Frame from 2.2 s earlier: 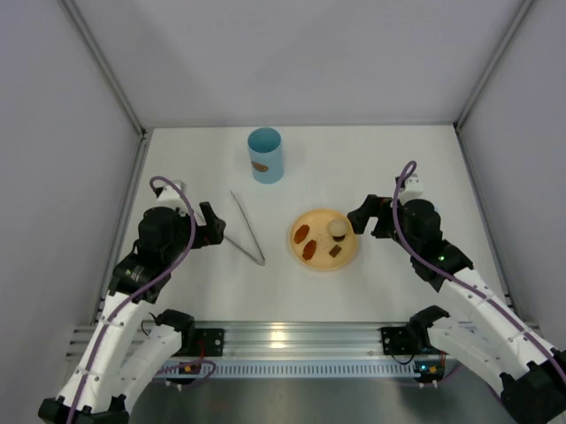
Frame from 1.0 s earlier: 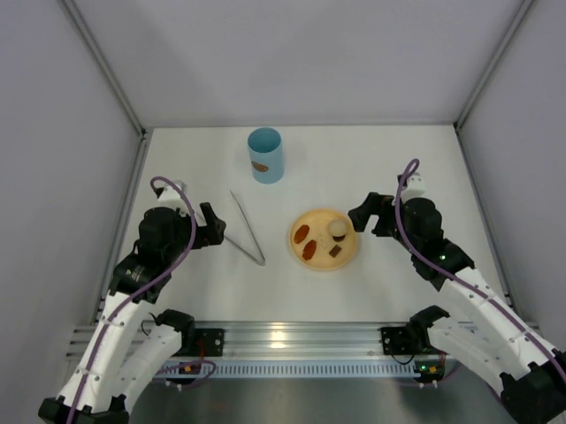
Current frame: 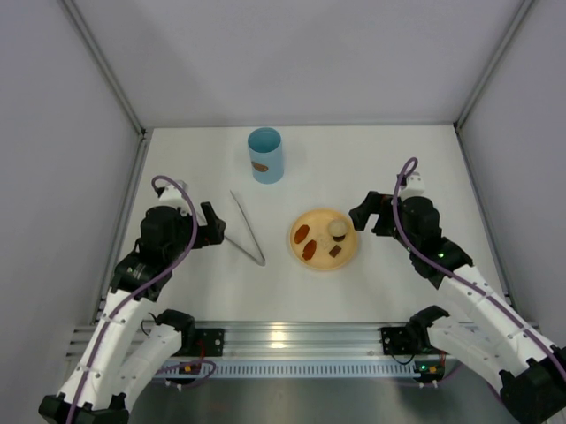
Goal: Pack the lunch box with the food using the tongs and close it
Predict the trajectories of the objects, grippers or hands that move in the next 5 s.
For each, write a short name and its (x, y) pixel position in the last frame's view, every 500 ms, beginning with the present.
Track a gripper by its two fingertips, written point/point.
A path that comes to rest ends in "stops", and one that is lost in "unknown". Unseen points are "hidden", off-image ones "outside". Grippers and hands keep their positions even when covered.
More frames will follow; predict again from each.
robot's left gripper: (193, 227)/(223, 223) (191, 235)/(218, 221) (218, 243)/(243, 226) (227, 248)/(250, 229) (232, 243)/(254, 224) (233, 239)/(255, 222) (231, 240)/(250, 226) (231, 245)/(252, 234) (230, 251)/(255, 240) (230, 251)/(251, 242) (231, 251)/(248, 241)
robot's right gripper: (351, 211)/(380, 213) (351, 211)/(380, 213) (352, 211)/(381, 213) (355, 214)/(386, 216) (358, 215)/(389, 217) (360, 214)/(390, 216) (361, 216)/(391, 218) (361, 220)/(390, 223) (360, 224)/(389, 226) (358, 226)/(386, 229) (353, 230)/(381, 232)

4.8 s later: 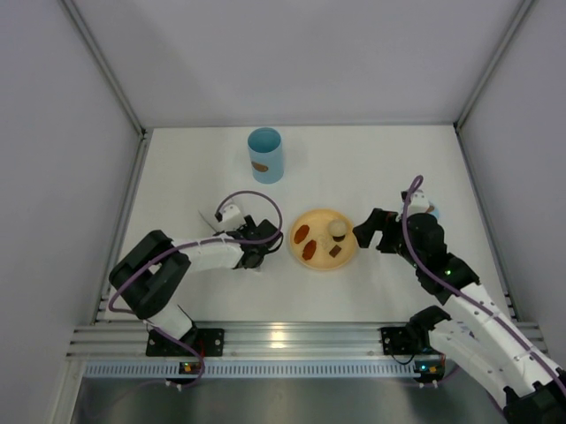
metal tongs: (239, 235) (248, 245) (251, 259) (252, 256) (254, 250) (267, 244) (295, 241) (317, 241) (321, 242) stops
robot's left gripper: (230, 251)/(249, 240) (241, 259)/(257, 251) (242, 271)/(259, 269) (247, 266)/(265, 267) (242, 256)/(259, 257) (255, 250)/(272, 254) (286, 249)/(300, 255) (309, 247)/(324, 253) (311, 243)/(329, 250) (311, 244)/(328, 251) (311, 248)/(326, 254)

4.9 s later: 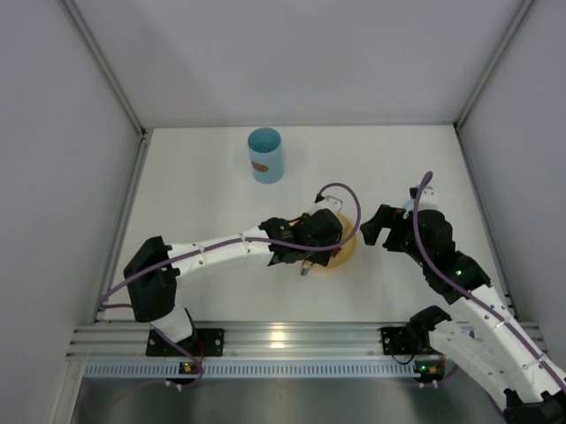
metal tongs: (323, 245) (323, 245) (316, 237) (289, 195) (272, 169) (263, 159) (263, 157) (261, 154) (272, 193) (287, 234) (301, 246)
round beige bun: hidden (337, 226) (334, 215) (302, 168) (281, 147) hidden hidden hidden hidden hidden hidden
robot's left gripper: (311, 247)/(327, 254) (315, 250)/(324, 253) (310, 241)/(318, 244) (283, 199)/(291, 201) (259, 158)/(267, 158) (255, 164)/(264, 164) (253, 164)/(268, 164) (252, 158)/(268, 158) (260, 189)/(276, 192) (274, 246)/(288, 253) (293, 252)/(306, 260)

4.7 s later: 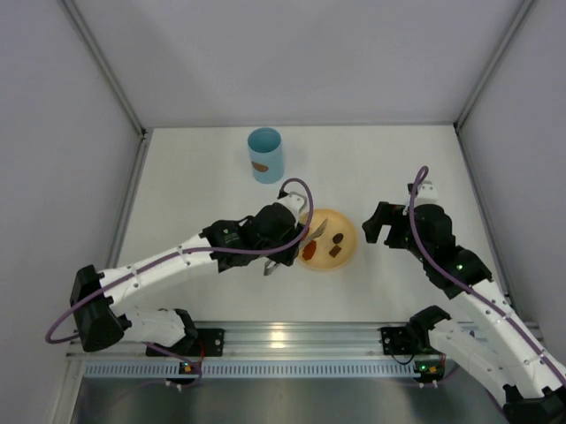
metal tongs: (293, 245) (308, 247) (317, 250) (318, 251) (319, 234) (280, 170) (262, 146) (262, 151) (268, 156) (287, 184) (310, 237)
dark oval food piece: (338, 238) (338, 238) (338, 238) (337, 237) (339, 211) hidden hidden hidden hidden hidden hidden
robot's left gripper: (283, 246)/(297, 253) (299, 252)/(312, 259) (307, 254)/(320, 262) (311, 255)/(319, 260) (313, 236)/(321, 240) (274, 160)/(283, 161) (255, 152)/(263, 152) (254, 157)/(265, 157) (255, 160)/(268, 160) (286, 178)/(299, 182) (303, 248)/(316, 256)

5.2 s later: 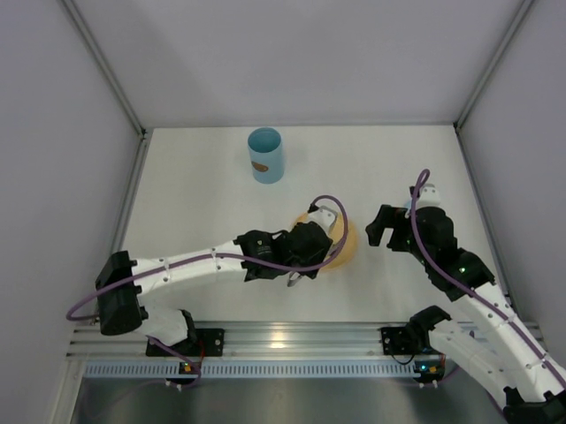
metal tongs: (314, 254) (317, 266) (317, 266) (294, 193) (266, 148) (261, 150) (263, 153) (279, 177) (286, 240) (286, 261) (290, 267)
brown square food piece: (333, 251) (333, 251) hidden (290, 122) hidden hidden hidden hidden hidden hidden hidden
robot's left gripper: (306, 256)/(319, 263) (306, 265)/(319, 273) (309, 268)/(316, 273) (305, 200)/(313, 203) (257, 147)/(266, 147) (253, 156)/(264, 156) (255, 160)/(268, 160) (276, 181)/(289, 184) (279, 246)/(290, 252) (277, 262)/(289, 269) (281, 269)/(293, 276)

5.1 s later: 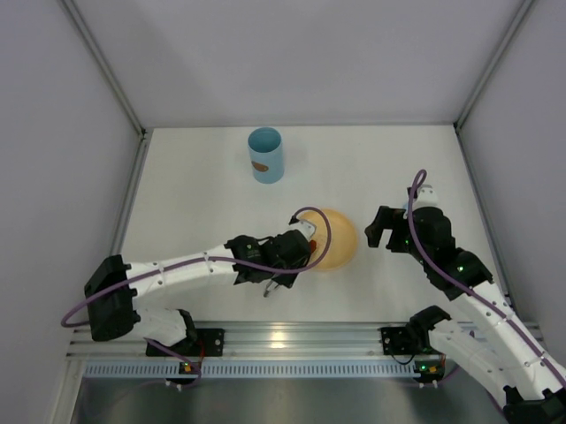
metal tongs: (291, 268) (294, 263) (294, 207) (267, 157) (261, 155) (264, 156) (283, 206) (288, 245) (286, 251) (288, 252) (299, 221)
reddish-brown meat piece: (310, 250) (313, 247) (309, 180) (280, 129) hidden hidden hidden hidden hidden hidden hidden
reddish-brown meat piece: hidden hidden hidden (302, 234) (302, 234) (302, 234) (302, 234) hidden hidden (306, 233) (317, 197)
robot's left gripper: (281, 269)/(293, 276) (288, 265)/(296, 271) (290, 207)/(300, 211) (253, 154)/(263, 154) (249, 160)/(260, 160) (251, 159)/(266, 160) (281, 207)/(295, 213) (276, 249)/(289, 256) (276, 252)/(288, 258) (281, 255)/(290, 260) (292, 225)/(301, 229)

